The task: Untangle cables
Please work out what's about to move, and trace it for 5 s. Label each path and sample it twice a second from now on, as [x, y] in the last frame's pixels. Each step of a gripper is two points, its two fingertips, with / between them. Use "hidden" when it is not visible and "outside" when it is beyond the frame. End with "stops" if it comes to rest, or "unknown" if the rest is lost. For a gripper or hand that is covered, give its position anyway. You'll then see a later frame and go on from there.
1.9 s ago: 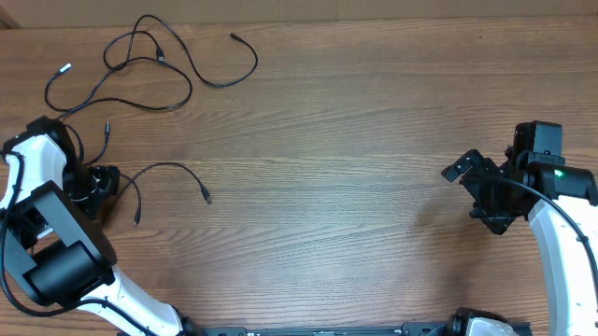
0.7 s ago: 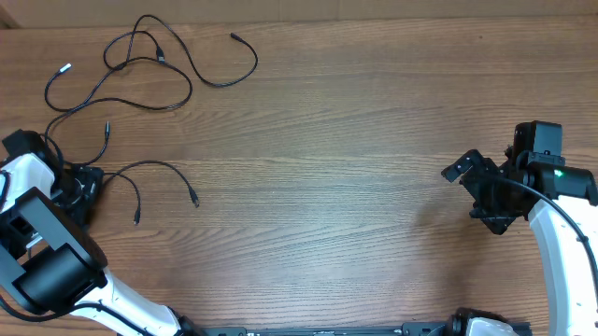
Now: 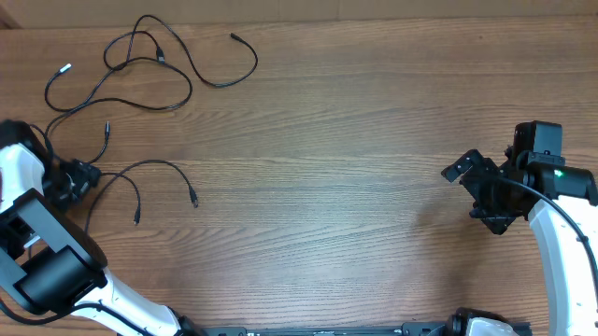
robot's left gripper: [70, 228]/[96, 190] [80, 229]/[103, 200] [84, 213]/[92, 204] [58, 196]/[65, 190] [100, 154]/[118, 132] [209, 146]/[250, 136] [246, 116]/[296, 119] [211, 121]/[273, 120] [201, 147]/[263, 144] stops
robot's right gripper: [445, 175]/[476, 210] [445, 175]/[476, 211] [445, 175]/[476, 211] [445, 175]/[476, 210] [445, 175]/[476, 210] [445, 175]/[476, 210] [445, 176]/[476, 212] [444, 171]/[474, 207] [430, 174]/[461, 207] [417, 188]/[454, 214] [417, 190]/[454, 216]

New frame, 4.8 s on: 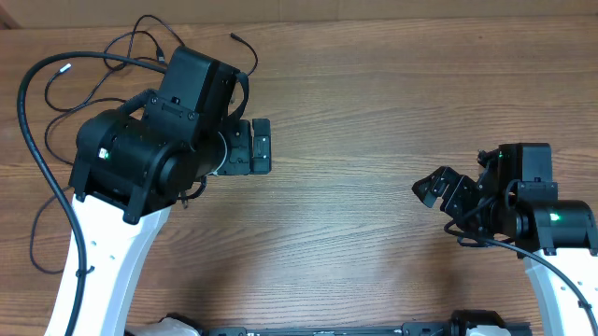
robot's right gripper: [417, 190]/[454, 216] [419, 190]/[456, 216] [436, 184]/[478, 210] [435, 175]/[478, 185] [436, 189]/[484, 185] [430, 188]/[476, 182] [425, 191]/[472, 185] [425, 191]/[474, 185] [427, 191]/[477, 184] stops

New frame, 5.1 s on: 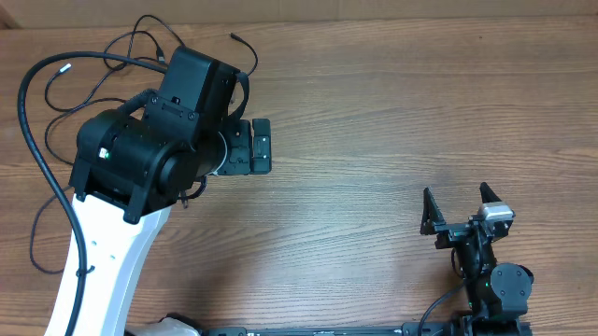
robot's left gripper: [201, 148]/[263, 145] [201, 148]/[263, 145] [198, 155]/[260, 152] [191, 155]/[252, 150] [179, 182]/[234, 187] [182, 210]/[233, 215] [185, 203]/[236, 214] [179, 192]/[230, 203] [177, 189]/[228, 197] [171, 196]/[220, 198] [162, 198]/[211, 196]

